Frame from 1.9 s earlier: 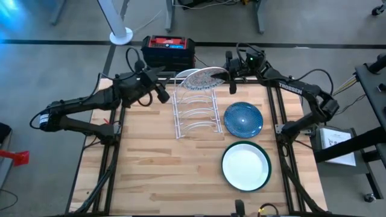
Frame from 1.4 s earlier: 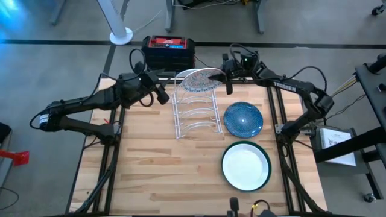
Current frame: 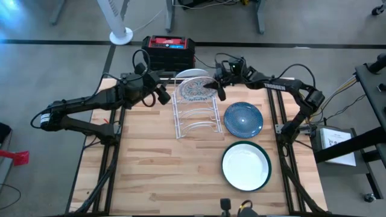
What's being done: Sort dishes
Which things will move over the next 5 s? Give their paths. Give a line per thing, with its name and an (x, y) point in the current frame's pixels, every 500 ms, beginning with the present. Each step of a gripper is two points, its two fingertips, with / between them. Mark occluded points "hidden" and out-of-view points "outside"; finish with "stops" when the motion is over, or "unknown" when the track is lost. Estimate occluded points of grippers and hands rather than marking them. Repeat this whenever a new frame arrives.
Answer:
patterned white plate: (198, 89) (198, 92) (198, 96) stops
robot's right gripper: (203, 86)/(203, 85) (204, 89)/(204, 88) (203, 93)/(203, 92) (202, 95)/(202, 94) (202, 95)/(202, 94) (201, 96)/(201, 94) (201, 96)/(201, 95) (202, 96)/(202, 93) (203, 97)/(203, 91) (203, 97)/(203, 90) (206, 95)/(206, 87)

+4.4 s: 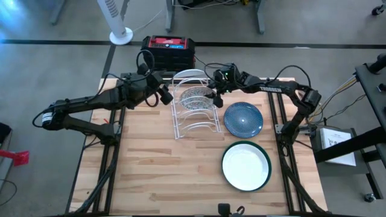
robot's left gripper: (167, 72)/(173, 79) (167, 72)/(173, 79) (167, 72)/(172, 79) (166, 74)/(172, 81) (166, 74)/(172, 81) (166, 74)/(172, 81) (166, 74)/(172, 81) (166, 74)/(172, 81) (166, 74)/(172, 81) (165, 78)/(171, 85) (169, 84)/(174, 91)
robot's right gripper: (203, 97)/(203, 90) (205, 95)/(206, 88) (212, 93)/(213, 85) (221, 92)/(222, 86) (218, 93)/(218, 93) (216, 95)/(216, 95) (214, 95)/(214, 95) (214, 94)/(214, 94) (223, 93)/(223, 93) (234, 100)/(234, 100) (242, 115)/(243, 114)

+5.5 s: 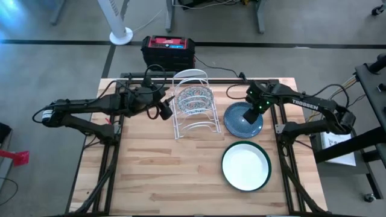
robot's right gripper: (249, 117)/(253, 113) (252, 110)/(258, 106) (253, 111)/(260, 107) (252, 113)/(258, 109) (250, 114)/(256, 111) (250, 114)/(255, 111) (248, 114)/(253, 112) (248, 115)/(254, 113) (247, 116)/(252, 114) stops

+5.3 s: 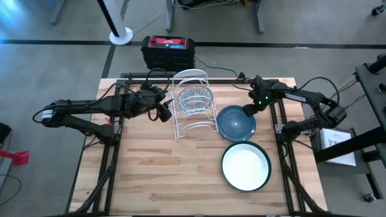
robot's left gripper: (168, 92)/(173, 99) (168, 91)/(172, 98) (166, 89)/(170, 97) (165, 89)/(170, 96) (165, 89)/(170, 97) (165, 89)/(170, 97) (165, 89)/(170, 97) (165, 89)/(170, 97) (177, 101)/(178, 109) (189, 101)/(190, 108) (209, 102)/(210, 109)
robot's right gripper: (249, 113)/(252, 112) (248, 116)/(255, 114) (250, 122)/(258, 120) (248, 124)/(256, 123) (245, 124)/(252, 124) (246, 122)/(250, 122) (246, 120)/(248, 120) (247, 118)/(247, 118) (253, 114)/(253, 114) (254, 112)/(254, 112) (255, 111)/(255, 111)

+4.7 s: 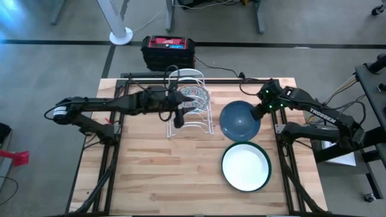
robot's left gripper: (195, 101)/(196, 108) (216, 101)/(217, 108) (226, 104)/(228, 112) (226, 107)/(227, 114) (226, 105)/(228, 114) (225, 107)/(226, 115) (228, 112)/(229, 120) (228, 114)/(229, 118) (229, 116)/(229, 117) (231, 118)/(231, 119) (232, 118)/(232, 119)
robot's right gripper: (255, 111)/(255, 111) (254, 112)/(254, 112) (253, 114)/(253, 114) (253, 113)/(253, 113) (252, 112)/(252, 112) (250, 111)/(250, 111) (248, 110)/(248, 110) (247, 110)/(247, 110) (248, 110)/(248, 110) (249, 117)/(251, 112) (247, 123)/(249, 118)

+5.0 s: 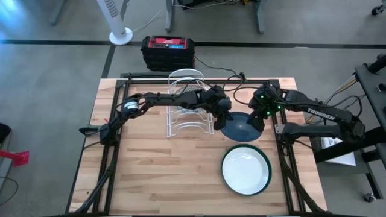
blue plate: (241, 127) (241, 126) (241, 124) (239, 119) (234, 109) (227, 99) (216, 91) (209, 90) (204, 93) (201, 96) (198, 100)
robot's left gripper: (232, 118)/(232, 119) (232, 117)/(232, 120) (234, 112)/(234, 119) (232, 106)/(231, 115) (223, 96)/(222, 105) (204, 86)/(204, 96) (179, 74)/(181, 85) (166, 75)/(168, 85) (161, 80)/(163, 90) (155, 81)/(158, 91) (154, 81)/(158, 90)
robot's right gripper: (247, 123)/(249, 118) (248, 121)/(248, 121) (250, 121)/(250, 120) (249, 114)/(249, 113) (242, 104)/(243, 103) (237, 97)/(237, 96) (226, 87)/(226, 86) (216, 86)/(216, 85) (214, 89)/(214, 88) (209, 93)/(210, 91) (207, 96)/(207, 95)

